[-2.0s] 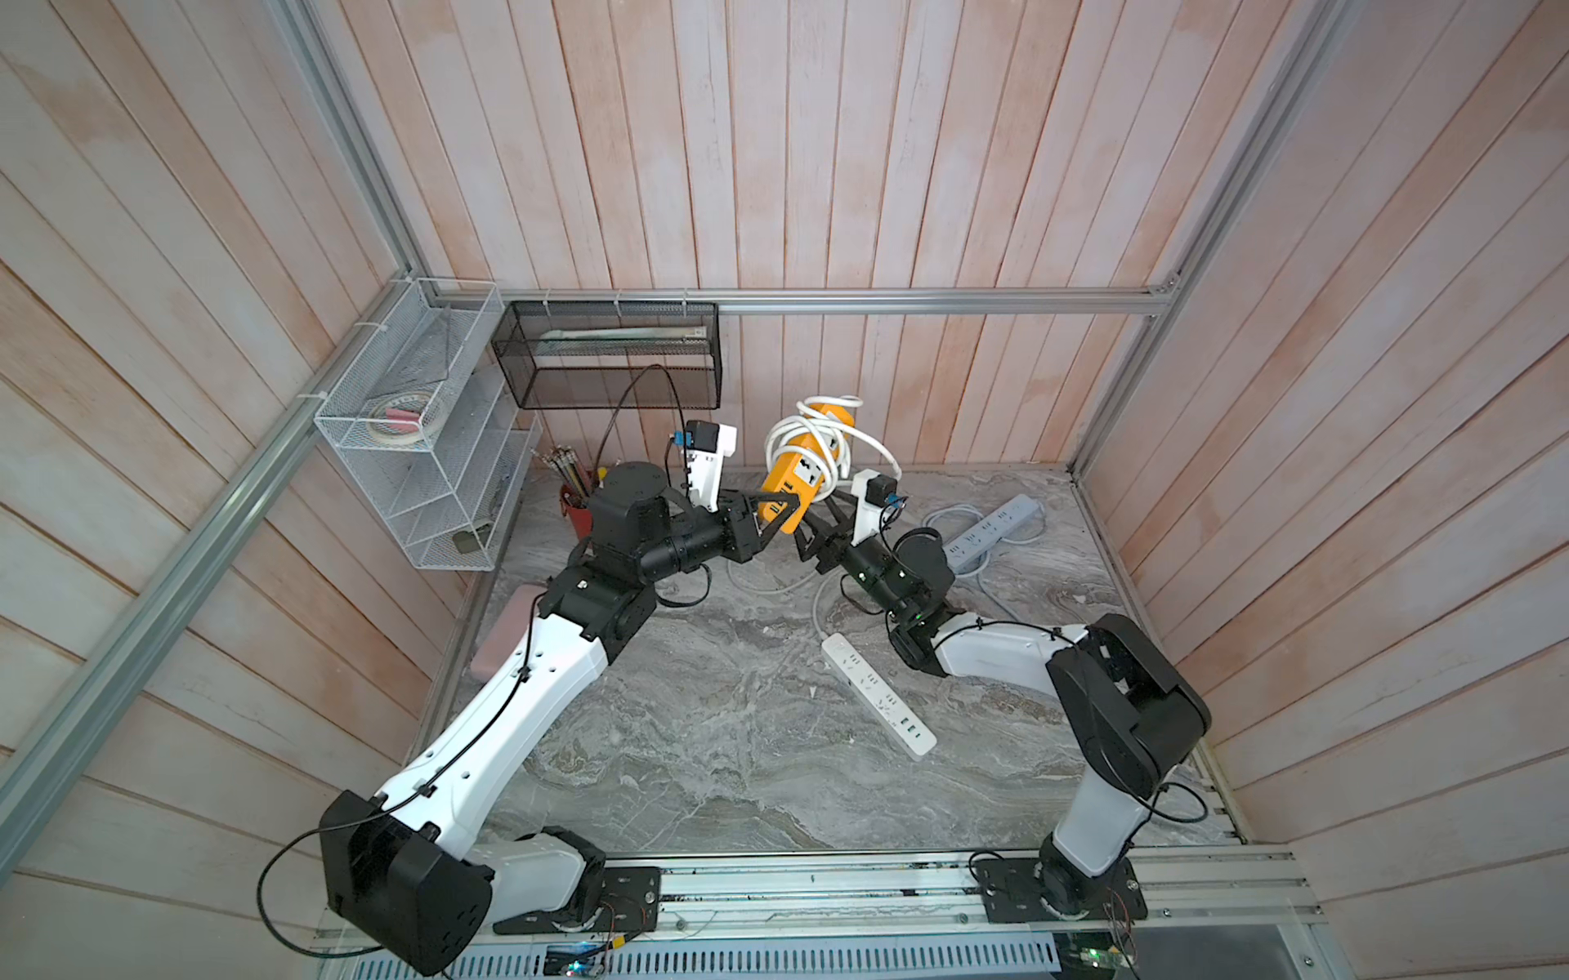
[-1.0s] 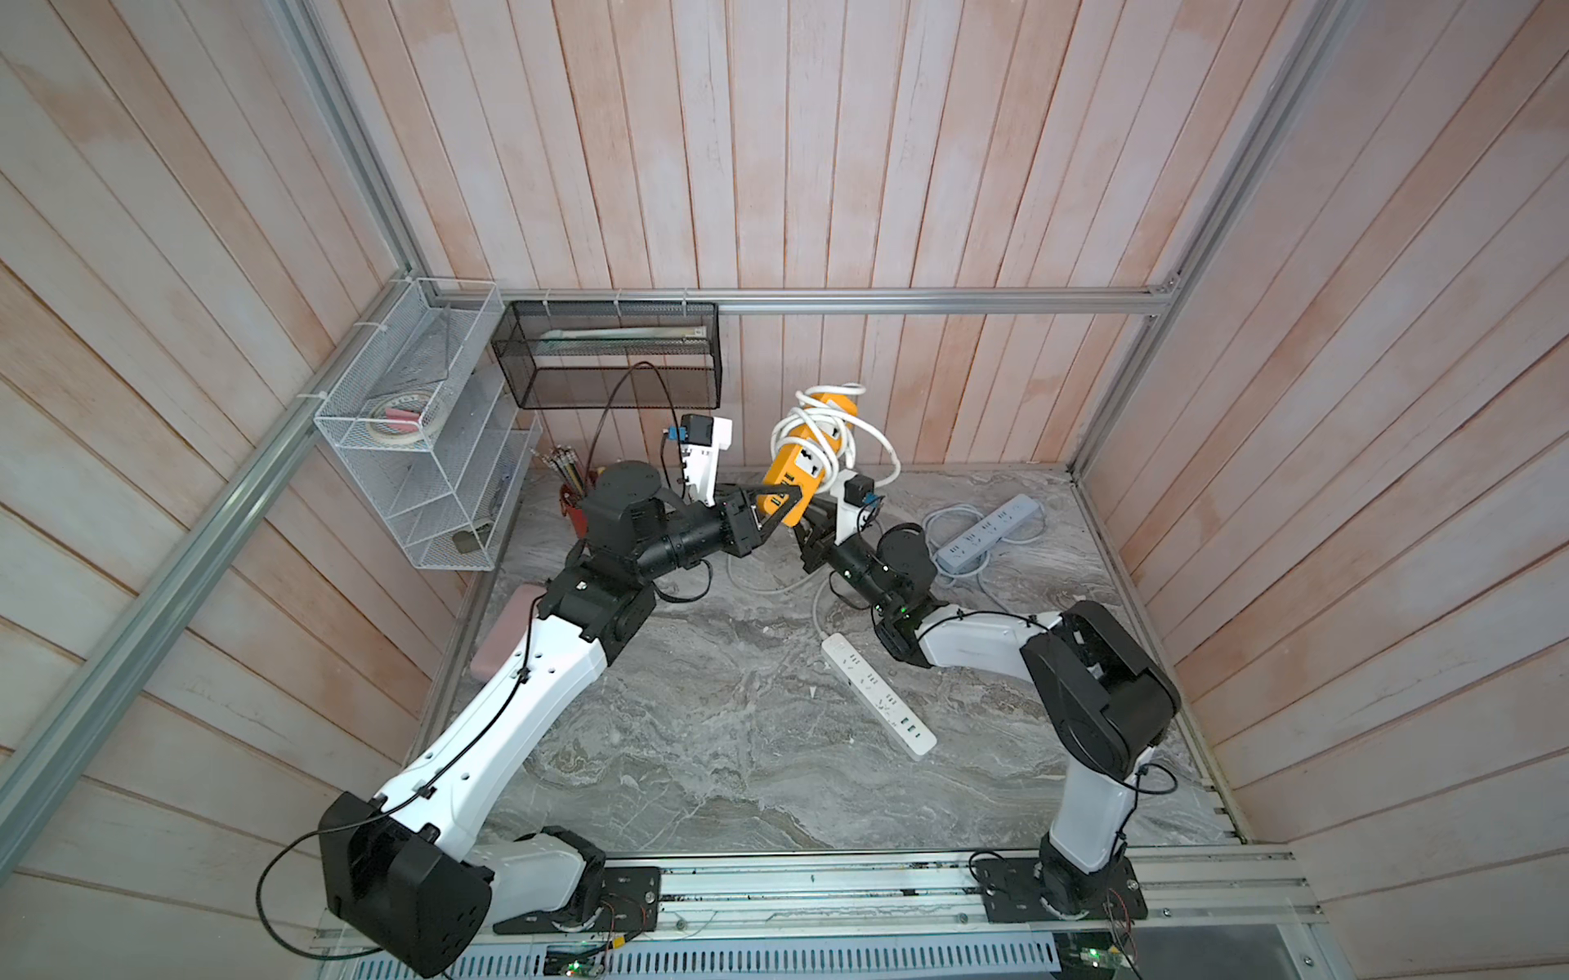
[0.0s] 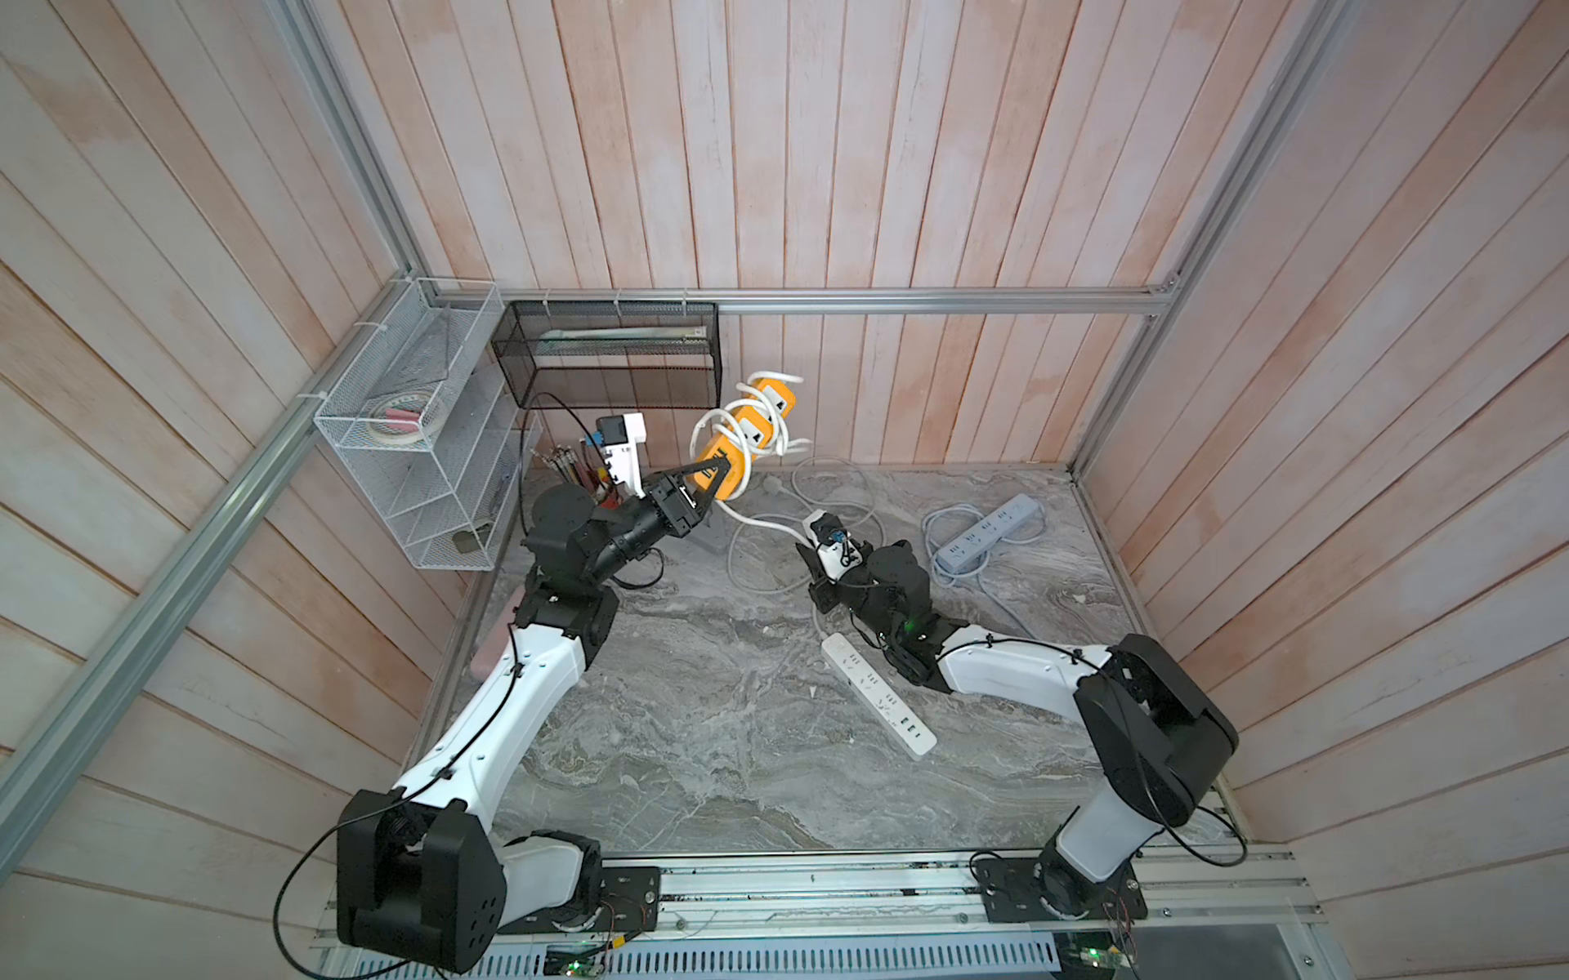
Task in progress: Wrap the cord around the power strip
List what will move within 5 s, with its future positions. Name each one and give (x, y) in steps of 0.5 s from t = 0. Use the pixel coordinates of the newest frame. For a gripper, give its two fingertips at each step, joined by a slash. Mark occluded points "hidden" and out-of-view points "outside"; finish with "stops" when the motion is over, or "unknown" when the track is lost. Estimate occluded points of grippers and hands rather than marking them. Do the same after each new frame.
orange power strip with white cord: (743, 439) (679, 415) (741, 433) (797, 447) (790, 446) (758, 440) (711, 452) (758, 533) (838, 591) (820, 535) (763, 488)
robot's left gripper: (717, 463)/(725, 462) (650, 441)/(661, 439) (712, 449)/(724, 451) (772, 466)/(784, 469) (782, 471)/(795, 474) (727, 456)/(739, 456) (667, 450)/(683, 451) (739, 545)/(754, 554) (807, 588)/(813, 604) (789, 539)/(796, 554) (740, 499)/(753, 508)
robot's right gripper: (799, 545)/(807, 538) (912, 563)/(922, 561) (881, 591)/(899, 587) (827, 536)/(861, 521) (759, 491)/(780, 479) (824, 519)/(826, 518) (843, 561)/(845, 559) (832, 469)/(834, 466) (828, 473)/(830, 470) (814, 536)/(831, 523) (835, 565)/(843, 559)

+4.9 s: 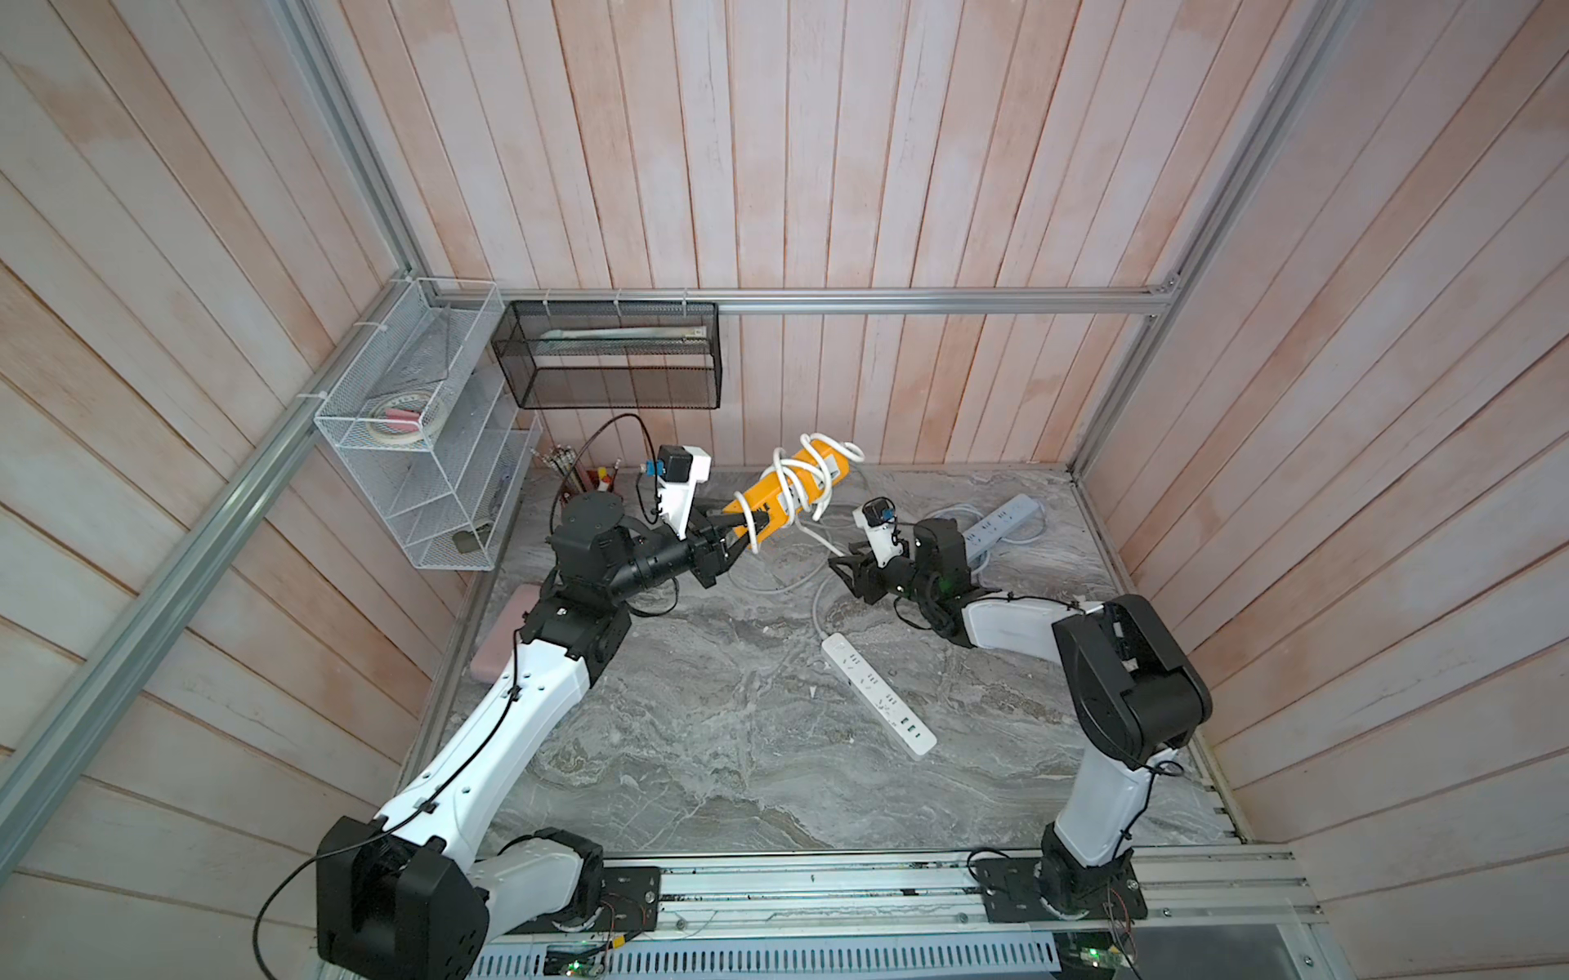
orange power strip with white cord: (787, 495) (696, 468) (762, 527) (821, 588) (816, 563) (819, 544) (803, 525) (797, 514) (794, 509) stops
robot's left gripper: (753, 506)/(765, 516) (676, 484)/(693, 485) (741, 539)/(756, 548) (792, 588)/(800, 603) (786, 566)/(791, 581) (784, 549)/(791, 563) (768, 540)/(777, 553) (761, 523)/(772, 535) stops
robot's right gripper: (830, 563)/(848, 550) (819, 581)/(821, 579) (795, 526)/(797, 523) (810, 499)/(811, 497) (815, 584)/(824, 567) (792, 568)/(804, 550) (819, 578)/(843, 560) (779, 576)/(805, 559) (751, 556)/(774, 543) (773, 583)/(797, 570) (750, 551)/(755, 548)

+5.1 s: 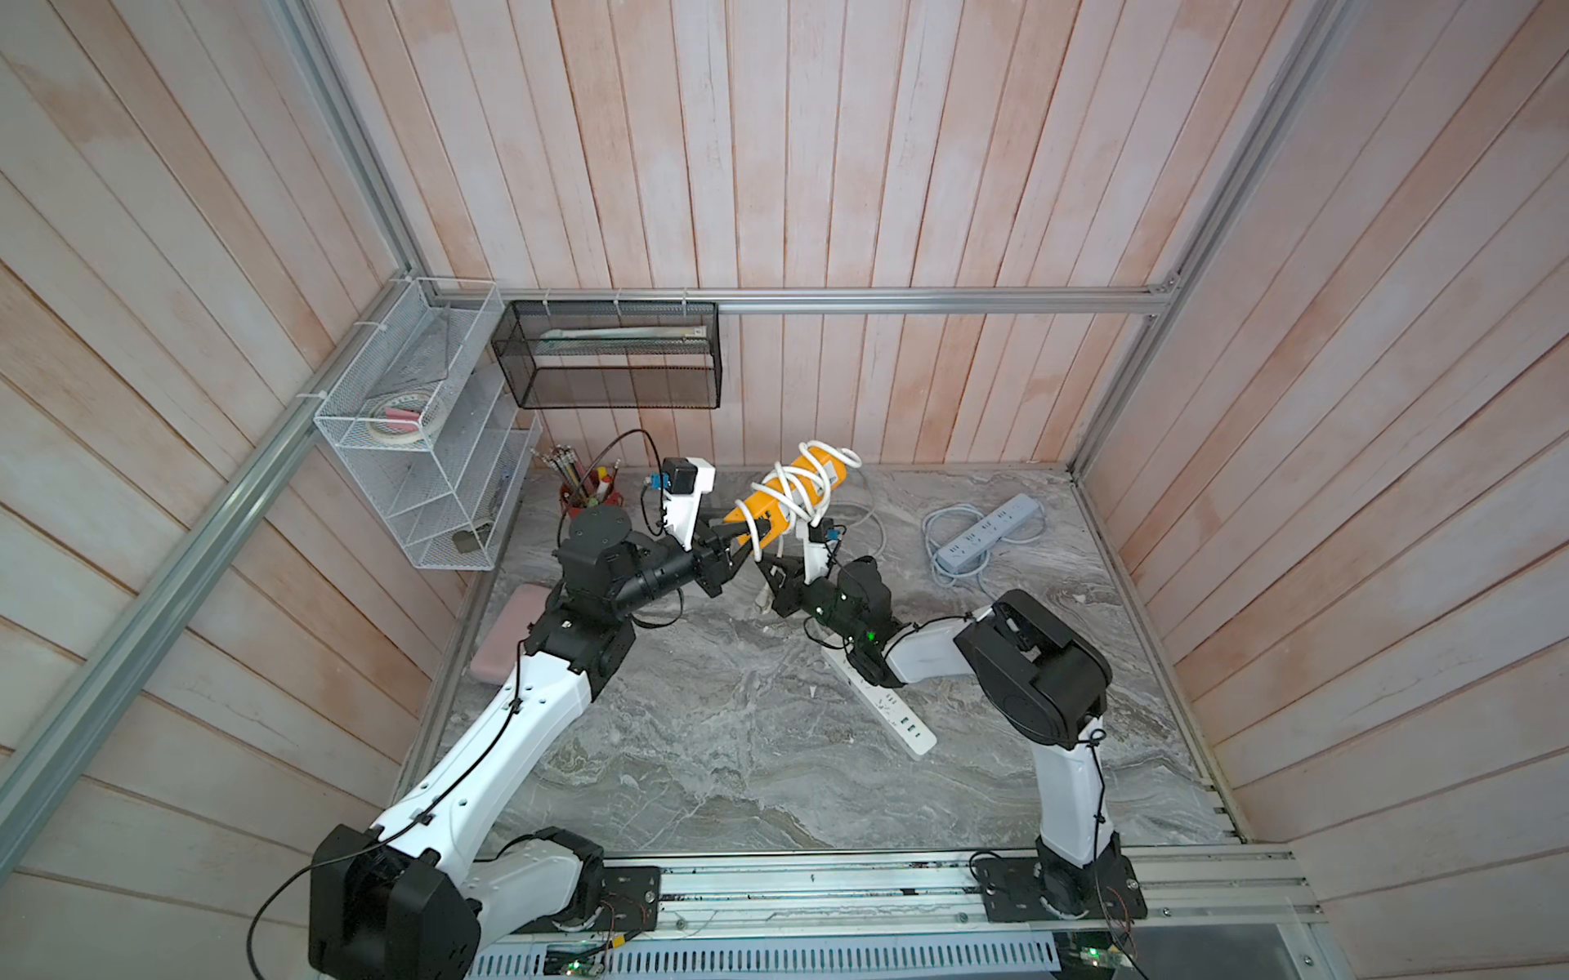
orange power strip with white cord: (784, 500) (732, 528) (773, 602) (798, 636) (802, 633) (794, 636) (783, 636) (773, 634) (762, 632) (748, 639) hidden
robot's left gripper: (752, 513)/(766, 523) (711, 552)/(728, 562) (763, 604)/(777, 615) (771, 641)/(782, 648) (780, 635)/(789, 640) (770, 646)/(779, 647) (759, 638)/(767, 638) (750, 631)/(758, 631) (752, 638)/(766, 642) (737, 646)/(754, 653) (715, 667)/(757, 681)
robot's right gripper: (758, 559)/(759, 558) (794, 573)/(796, 571) (796, 546)/(801, 536) (808, 591)/(818, 562) (799, 587)/(817, 542) (812, 588)/(831, 544) (826, 522)/(870, 499) (812, 606)/(852, 634) (771, 579)/(807, 612) (750, 593)/(775, 615) (710, 609)/(729, 619)

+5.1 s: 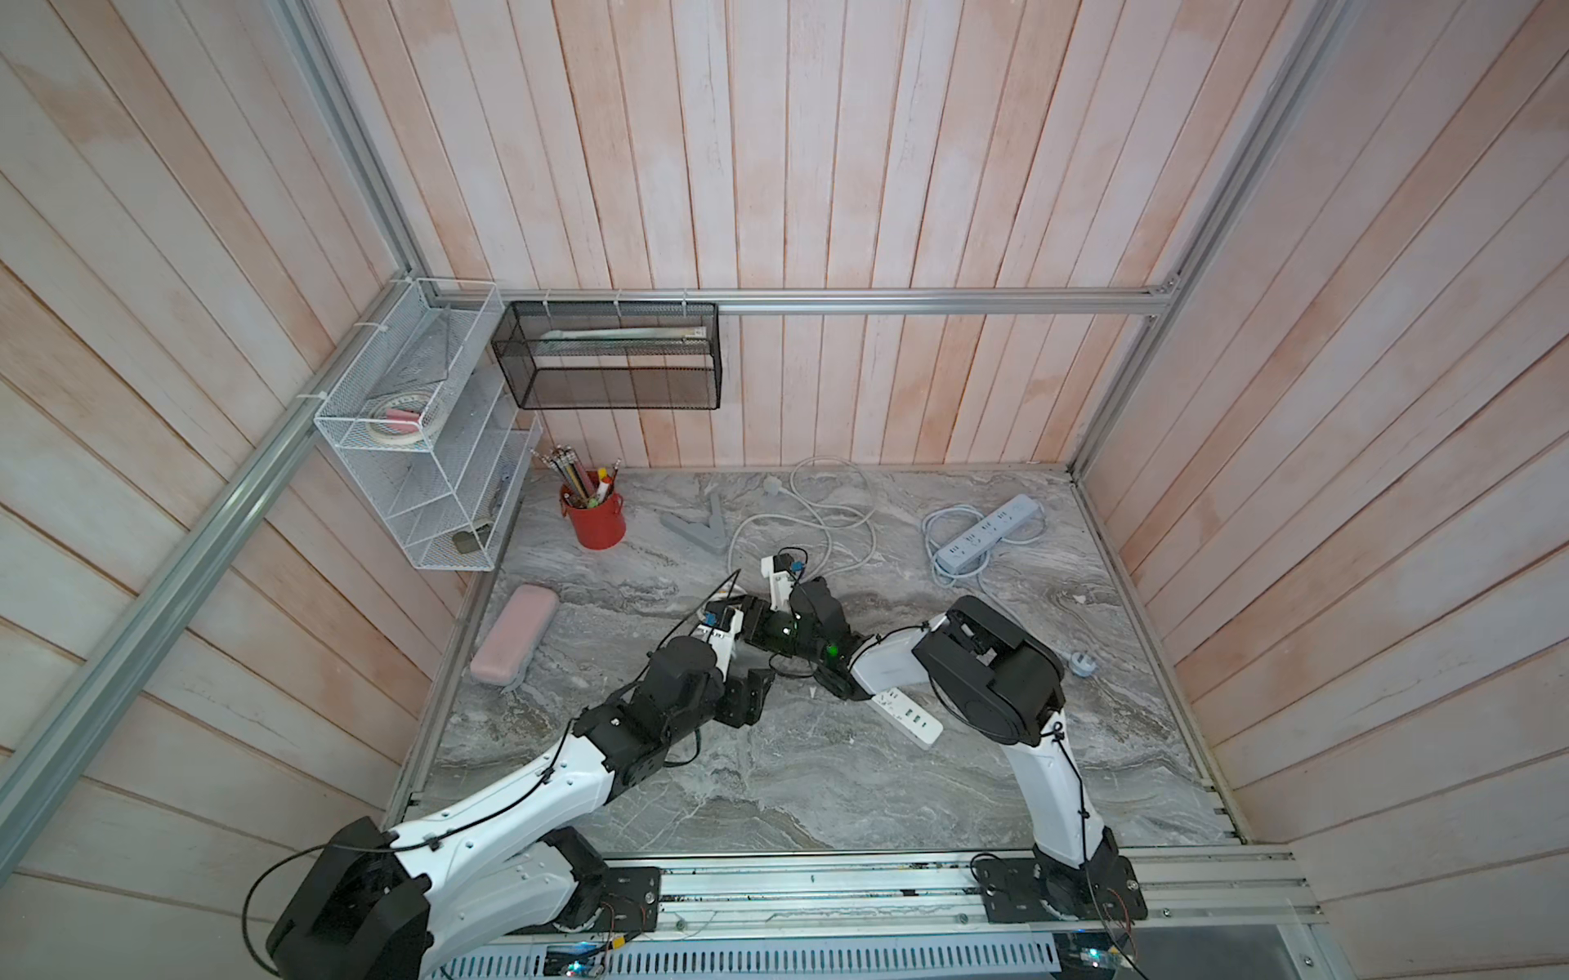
orange power strip with white cord: hidden (723, 654) (733, 649) (725, 646) (711, 646) (681, 654) (653, 648) stops
white power strip with cord: (878, 691) (878, 691) (878, 688) (878, 686) (878, 684) (880, 685) (872, 692) (845, 693) (830, 683) (822, 647) (814, 607)
robot's left gripper: (730, 661)/(772, 674) (693, 632)/(733, 628) (712, 651)/(748, 647) (732, 648)/(750, 646) (704, 643)/(727, 640) (668, 671)/(695, 664) (641, 649)/(669, 641) (624, 652)/(668, 641) (622, 610)/(669, 599) (752, 607)/(797, 611) (804, 635)/(836, 645)
robot's right gripper: (707, 607)/(725, 616) (719, 610)/(729, 617) (731, 607)/(734, 615) (736, 607)/(739, 616) (805, 575)/(827, 585) (814, 655)/(854, 643) (816, 671)/(846, 657) (807, 655)/(828, 654) (814, 639)/(835, 643) (827, 585)/(843, 595) (829, 548)/(841, 560)

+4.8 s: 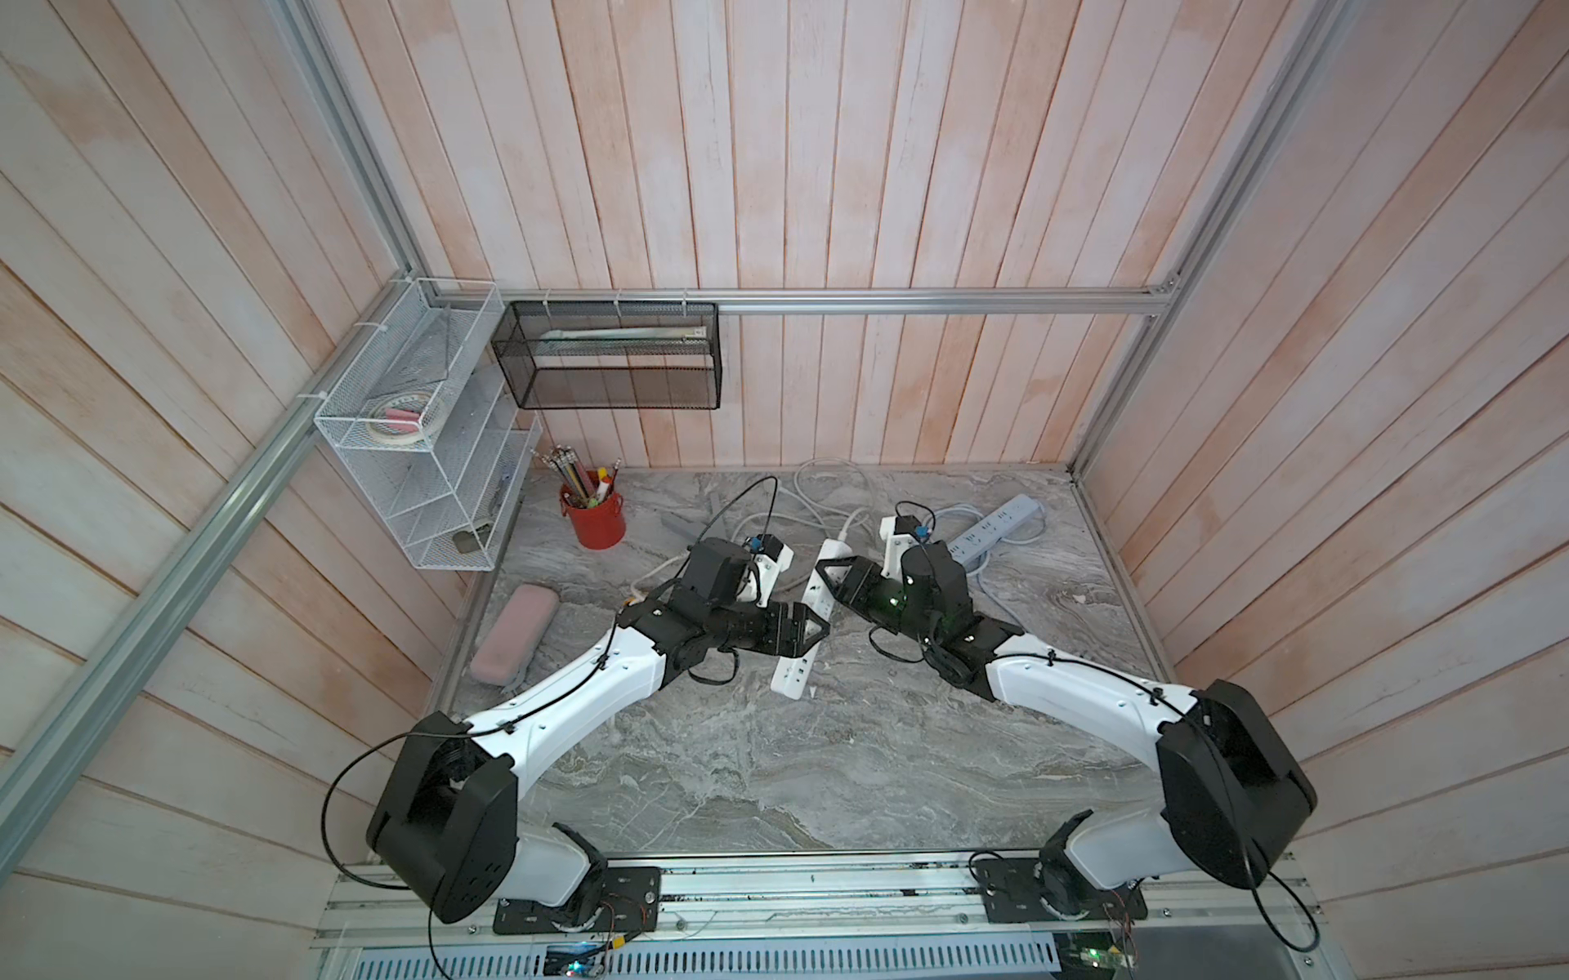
white power strip with cord: (811, 620) (818, 591) (821, 493) (809, 467) (794, 463) (788, 494) (788, 515) (815, 533) (834, 559) (862, 573) (867, 581)
robot's left gripper: (789, 624)/(829, 631) (813, 631)/(825, 636) (807, 536)/(820, 542) (832, 503)/(846, 510) (784, 490)/(798, 494) (763, 546)/(775, 556) (751, 542)/(764, 553) (772, 553)/(784, 563) (789, 566)/(801, 576) (807, 543)/(839, 574) (820, 584)/(844, 609)
robot's right gripper: (820, 564)/(834, 574) (834, 543)/(846, 555) (901, 511)/(939, 512) (869, 472)/(910, 465) (844, 507)/(846, 506) (828, 553)/(829, 551) (824, 570)/(853, 554) (850, 504)/(875, 520) (830, 502)/(846, 521) (874, 529)/(884, 537) (865, 528)/(872, 526)

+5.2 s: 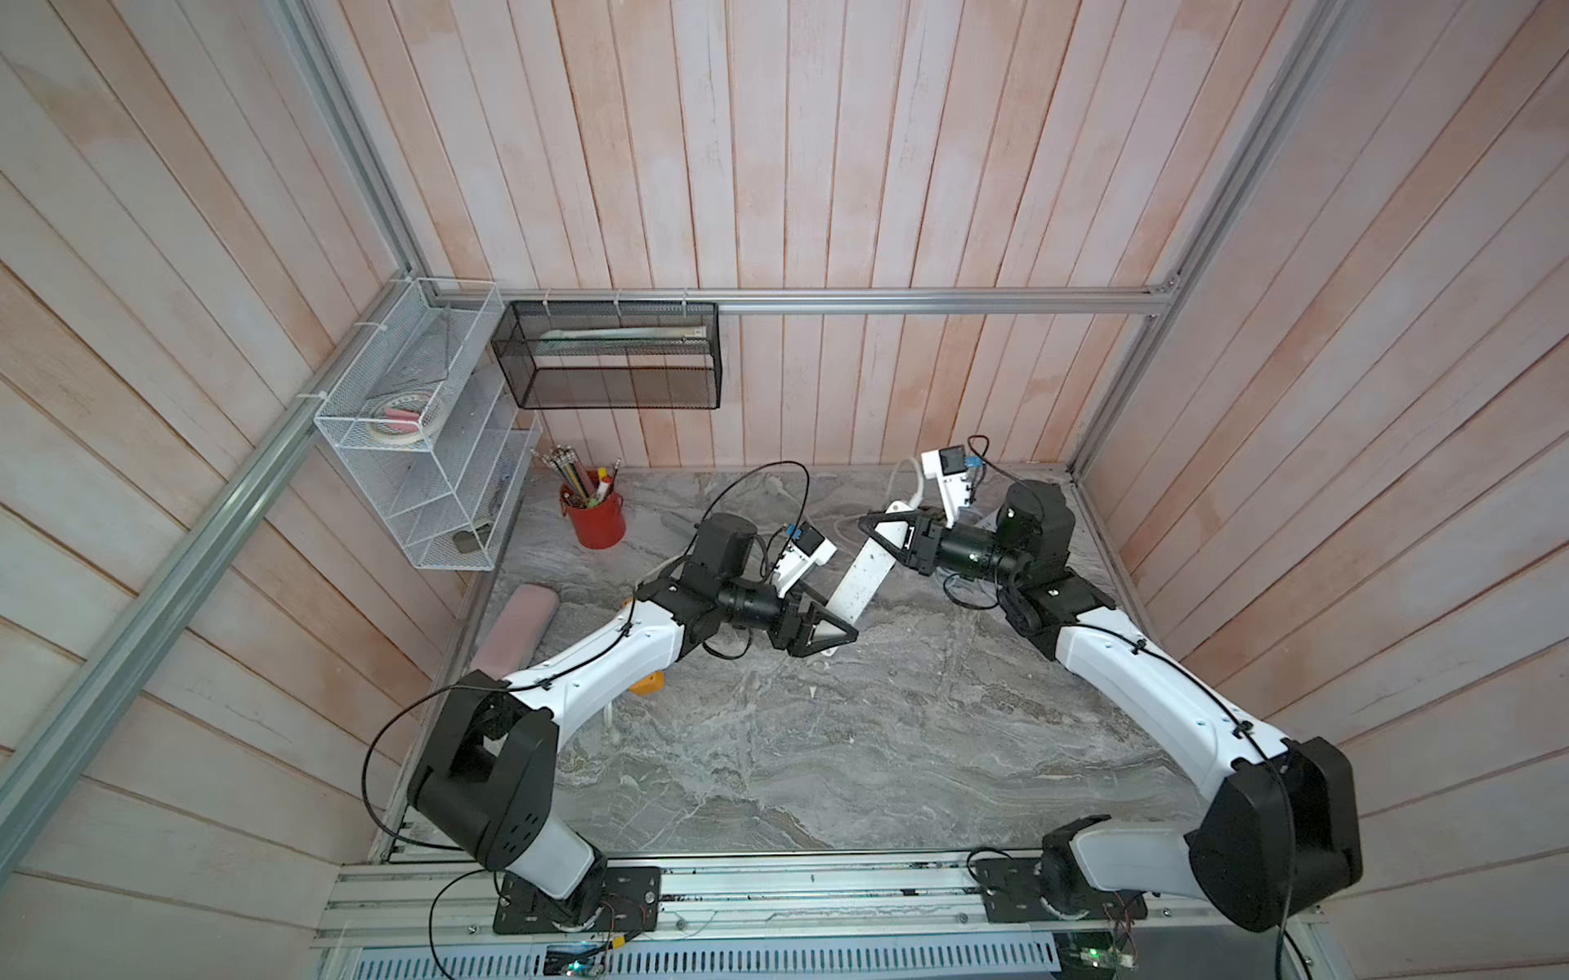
white power strip with cord: (863, 576) (852, 560) (841, 517) (845, 488) (820, 479) (787, 488) (811, 563) (837, 611) (859, 568) (869, 514) (865, 488)
robot's left gripper: (838, 613)/(855, 636) (858, 630)/(861, 638) (834, 567)/(841, 574) (849, 544)/(856, 552) (826, 533)/(835, 540) (762, 538)/(775, 546) (772, 602)/(781, 615) (790, 648)/(796, 663) (842, 604)/(847, 623) (839, 562)/(847, 578) (843, 551)/(852, 563)
robot's right gripper: (861, 521)/(867, 518) (858, 515)/(860, 510) (901, 531)/(921, 524) (850, 513)/(881, 502) (839, 495)/(841, 494) (839, 570)/(841, 568) (841, 501)/(843, 498) (870, 485)/(872, 482) (841, 498)/(856, 478) (821, 533)/(843, 517) (731, 562)/(753, 545)

